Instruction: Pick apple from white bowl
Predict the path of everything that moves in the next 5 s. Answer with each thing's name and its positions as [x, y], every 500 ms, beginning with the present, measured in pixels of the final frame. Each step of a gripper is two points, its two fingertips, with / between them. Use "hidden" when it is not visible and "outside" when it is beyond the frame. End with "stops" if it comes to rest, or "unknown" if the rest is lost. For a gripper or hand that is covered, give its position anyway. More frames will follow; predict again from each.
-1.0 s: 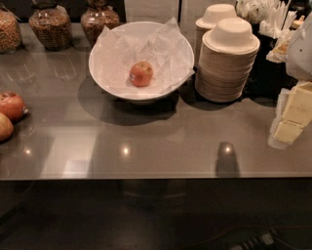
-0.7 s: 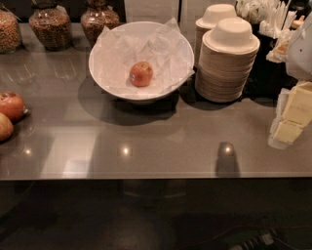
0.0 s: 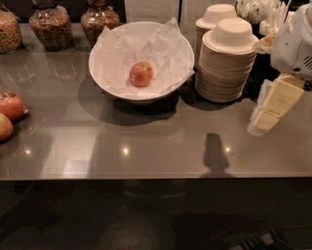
robot gripper: [254, 132]/[254, 48] [216, 109]/[221, 27] [178, 89]/[180, 12] [158, 84]/[160, 8] [159, 82]/[160, 6] [158, 79]/[159, 6] [150, 76]/[152, 10] [145, 77]/[147, 29] [141, 83]/[142, 47] [140, 89]/[140, 55] [139, 89]/[139, 61]

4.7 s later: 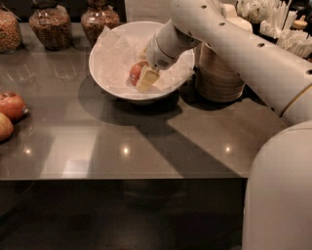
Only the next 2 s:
red apple with sticker: [141, 74] [140, 75] [140, 74] [140, 70] [142, 60]
robot gripper: [140, 90]/[140, 57] [139, 88]/[139, 63] [138, 86]/[138, 63] [139, 83]/[139, 59] [142, 74]/[141, 48]

